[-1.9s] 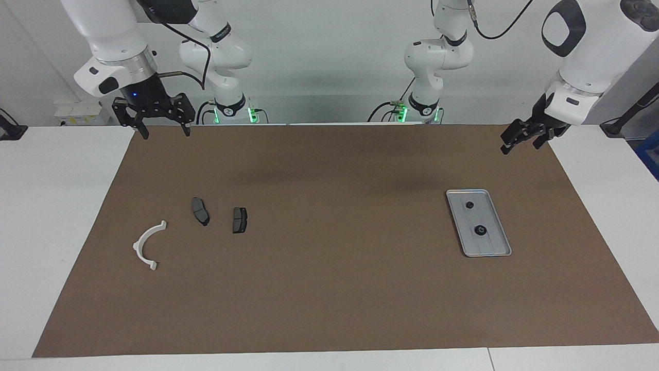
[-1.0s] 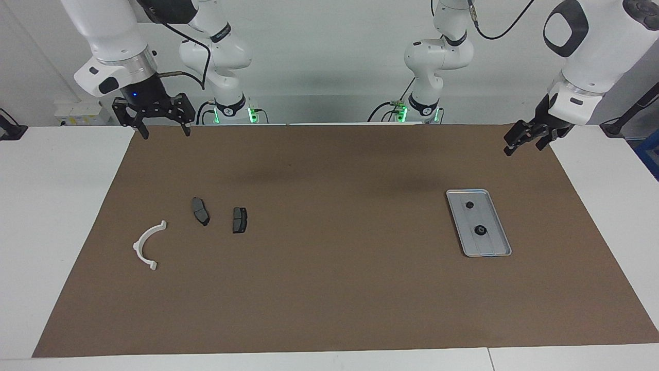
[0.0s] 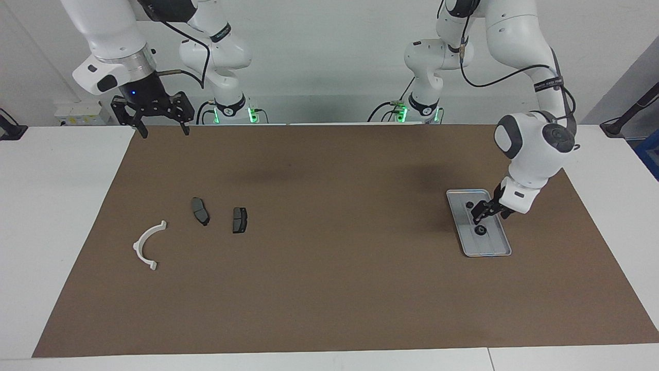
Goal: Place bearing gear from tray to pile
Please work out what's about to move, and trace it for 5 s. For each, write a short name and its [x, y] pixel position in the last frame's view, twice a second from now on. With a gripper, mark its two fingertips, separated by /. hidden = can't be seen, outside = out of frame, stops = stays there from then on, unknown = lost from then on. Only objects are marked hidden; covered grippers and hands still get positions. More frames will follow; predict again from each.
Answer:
larger black bearing gear: [480, 230] [480, 230] [480, 230] [480, 230] [479, 230] [466, 227] [399, 225] [350, 224] stops
robot's left gripper: [478, 223]/[503, 218] [474, 231]/[497, 225] [476, 233]/[494, 229] [475, 233]/[491, 229] [476, 234]/[488, 230] [472, 230]/[481, 226] [392, 232]/[401, 226] [350, 227]/[358, 221] [345, 230]/[354, 224] [357, 234]/[378, 219] [439, 217]/[464, 209]
robot's right gripper: [147, 135]/[186, 133] [146, 134]/[185, 131] [153, 133]/[191, 130] [164, 133]/[202, 129] [164, 133]/[203, 128] [164, 133]/[203, 128] [165, 133]/[203, 128] [164, 133]/[203, 128] [164, 133]/[203, 128] [176, 131]/[214, 128] [233, 145]/[269, 146]

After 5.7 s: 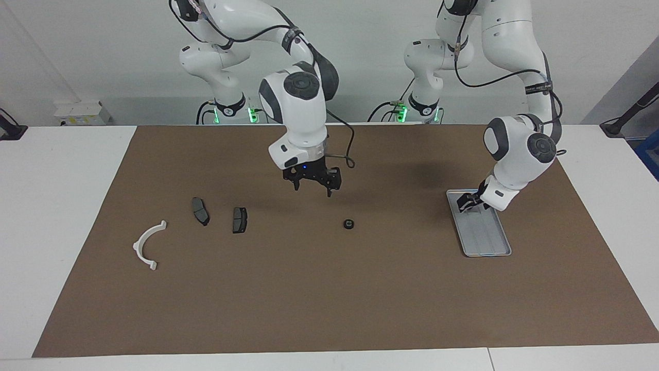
larger black bearing gear: [348, 224] [348, 224] [348, 224] [348, 224] [348, 224] [348, 224] [349, 225] [322, 222] [262, 216] [205, 244] [199, 268]
smaller black bearing gear: [470, 205] [470, 205] [470, 205] [470, 205] [470, 205] [470, 205] [470, 205] [470, 206] [462, 210] [399, 220] [352, 231]
robot's left gripper: [463, 211]/[485, 208] [463, 205]/[482, 202] [465, 208]/[482, 204] [464, 209]/[479, 205] [463, 209]/[478, 205] [463, 209]/[478, 205] [463, 209]/[478, 205] [467, 208]/[474, 206] [465, 214]/[471, 212] [389, 220]/[395, 217] [354, 234]/[360, 231]
robot's right gripper: [298, 189]/[328, 195] [327, 214]/[355, 222] [337, 222]/[364, 230] [338, 222]/[364, 230] [336, 222]/[363, 230] [339, 223]/[361, 230] [346, 226]/[356, 229] [324, 229]/[335, 232] [253, 217]/[266, 216] [198, 248]/[211, 246] [193, 272]/[205, 270]

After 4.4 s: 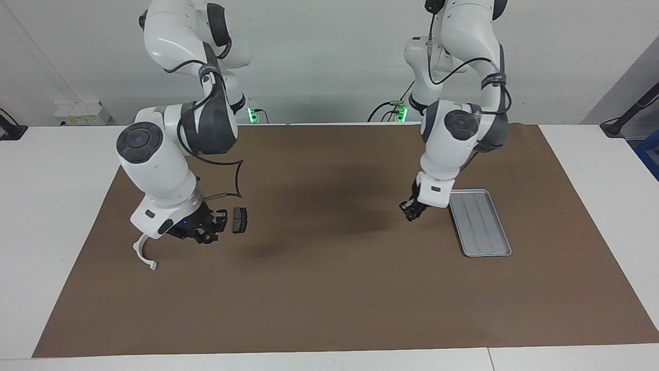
larger black bearing gear: [207, 238] [199, 265] [199, 275] stops
smaller black bearing gear: [411, 217] [355, 230] stops
robot's left gripper: [409, 220]/[415, 217] [355, 233]/[361, 230] [354, 236]/[359, 232] [353, 237]/[359, 233] [381, 237]/[400, 219] [472, 182]/[494, 166] [503, 145]/[528, 135] [498, 147]/[525, 139] [503, 144]/[531, 137] [501, 140]/[530, 134] [499, 140]/[528, 135]
robot's right gripper: [201, 241]/[215, 238] [194, 269]/[206, 266] [193, 280]/[205, 277] [195, 280]/[210, 277] [203, 259]/[235, 254] [288, 211]/[318, 217] [332, 199]/[360, 207] [341, 214]/[367, 223] [338, 222]/[364, 231] [340, 227]/[367, 236] [341, 229]/[365, 237]

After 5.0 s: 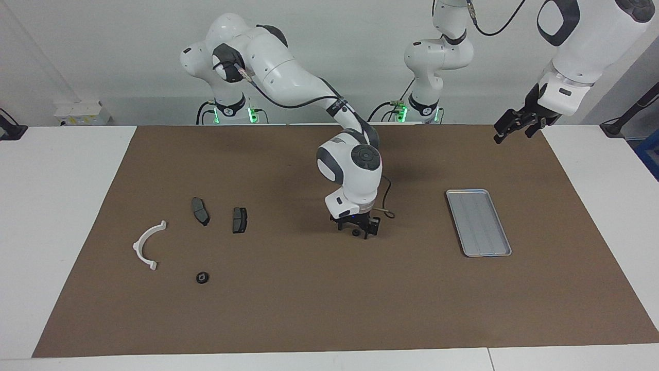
smaller black bearing gear: [355, 233] [355, 233] [354, 235] [323, 244] [268, 271] [251, 278] stops
robot's right gripper: [341, 229]/[365, 237] [349, 233]/[361, 236] [353, 234]/[359, 236] [315, 244]/[323, 246] [251, 275]/[259, 275] [247, 280]/[255, 279] [241, 279]/[265, 277] [225, 264]/[259, 262] [193, 251]/[229, 249] [151, 190]/[191, 188] [142, 125]/[181, 124]

